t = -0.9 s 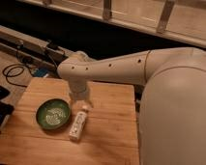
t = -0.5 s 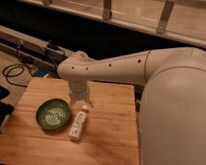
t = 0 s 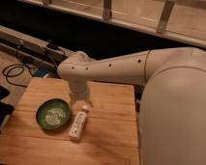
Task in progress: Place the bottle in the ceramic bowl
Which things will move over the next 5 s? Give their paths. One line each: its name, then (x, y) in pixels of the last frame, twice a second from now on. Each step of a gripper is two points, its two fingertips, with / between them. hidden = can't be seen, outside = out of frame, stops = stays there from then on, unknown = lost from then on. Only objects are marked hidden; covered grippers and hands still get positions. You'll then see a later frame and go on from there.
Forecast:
robot's right gripper: (72, 108)/(92, 106) (72, 108)/(92, 106) (72, 108)/(92, 106) (71, 104)/(91, 103) (60, 102)/(79, 97) (66, 105)/(84, 100) (78, 112)/(97, 109) (77, 113)/(96, 109) (74, 117)/(92, 113) (74, 120)/(92, 117) (71, 124)/(88, 120)

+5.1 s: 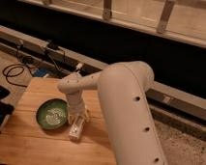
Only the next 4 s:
white labeled plastic bottle: (78, 125) (79, 126) (79, 114) (68, 110) (63, 110) (61, 112) (59, 112) (57, 113) (55, 113)
robot's right gripper: (72, 124)/(86, 121) (79, 123)/(81, 123) (82, 113)/(83, 113) (71, 105)/(72, 104) (61, 109)/(64, 107) (55, 112)/(70, 104) (51, 113)/(73, 102) stops

